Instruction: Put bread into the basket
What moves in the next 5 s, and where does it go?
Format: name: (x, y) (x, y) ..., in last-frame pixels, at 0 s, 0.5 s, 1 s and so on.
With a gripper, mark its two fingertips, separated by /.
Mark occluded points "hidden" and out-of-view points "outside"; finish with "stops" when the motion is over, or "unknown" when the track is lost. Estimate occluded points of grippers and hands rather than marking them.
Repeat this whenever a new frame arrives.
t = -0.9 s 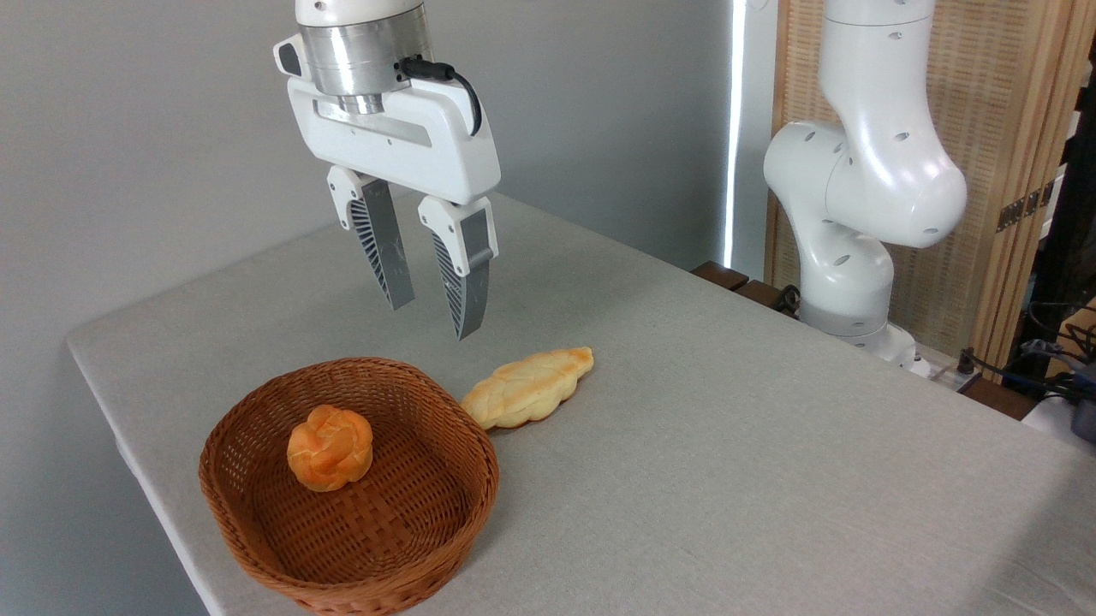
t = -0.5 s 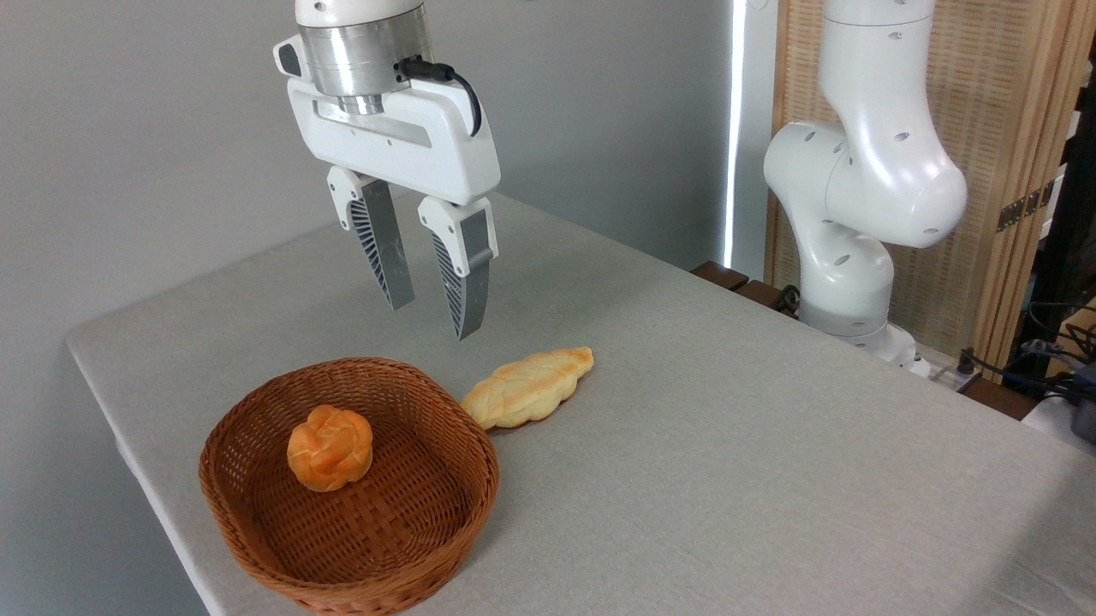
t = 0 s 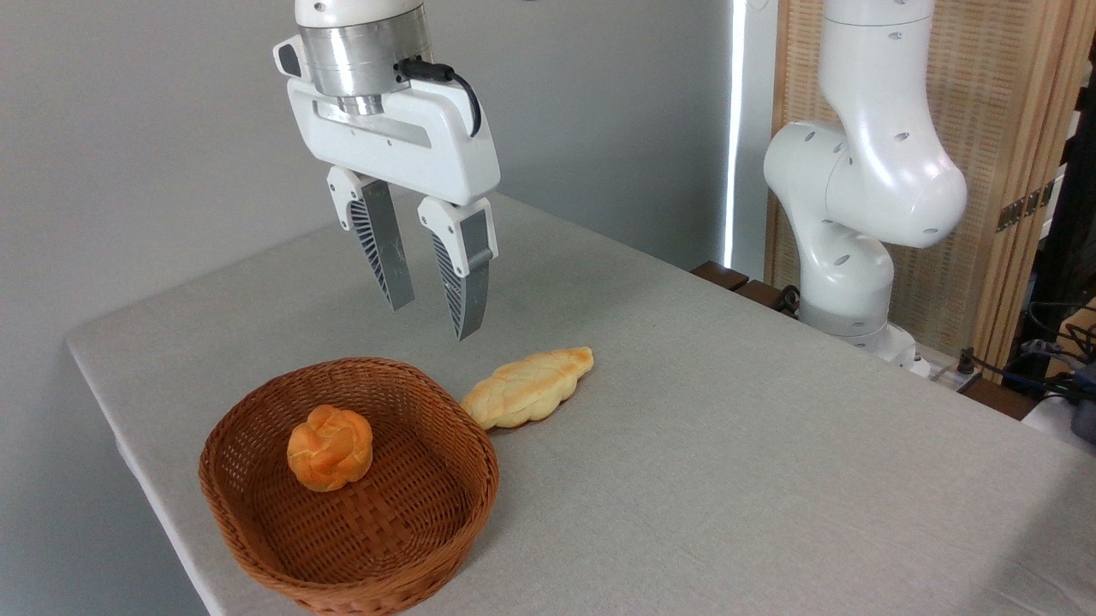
robot gripper: (404, 305)/(468, 335) (403, 306)/(466, 337) (412, 321)/(475, 354) (454, 329)/(509, 364) (490, 346)/(538, 385) (488, 354)/(533, 395) (493, 361)/(534, 402) (501, 362)/(540, 403) (508, 364)/(545, 403) (514, 365)/(550, 403) (517, 366)/(548, 399)

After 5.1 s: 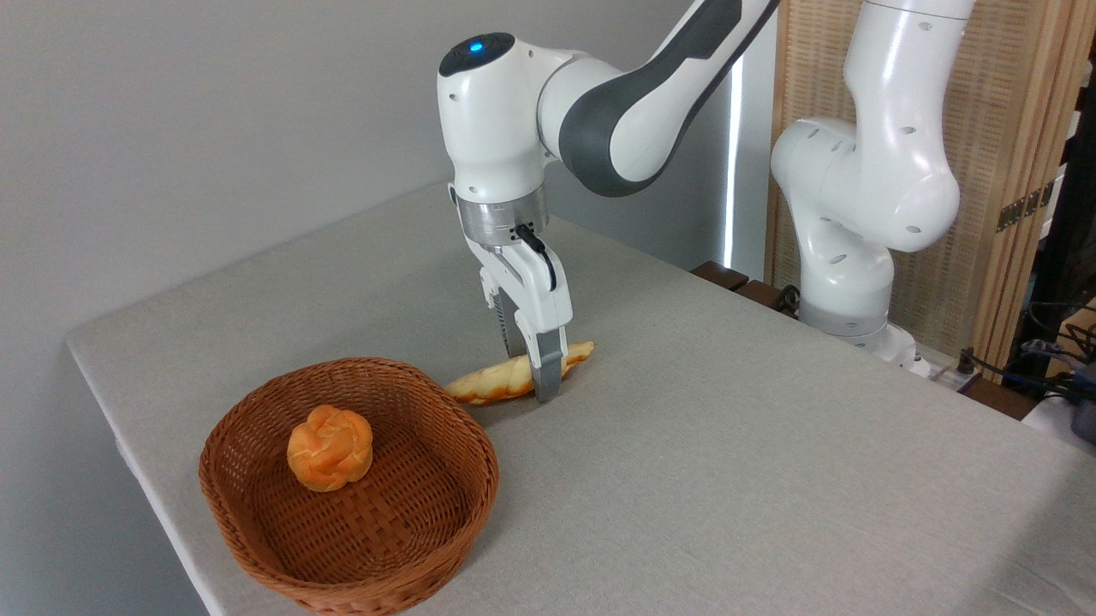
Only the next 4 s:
long pale braided bread: (515, 376) (514, 374) (508, 348) (470, 310) (379, 361) (339, 399) (362, 496) (364, 521) (363, 522)
robot gripper: (517, 366)/(548, 399) (521, 368)/(545, 392) (519, 342)/(540, 363) (486, 309)/(507, 331) (403, 362)/(419, 388) (367, 400)/(380, 428) (361, 390)/(383, 441) (342, 369)/(379, 420) (394, 312)/(454, 351)

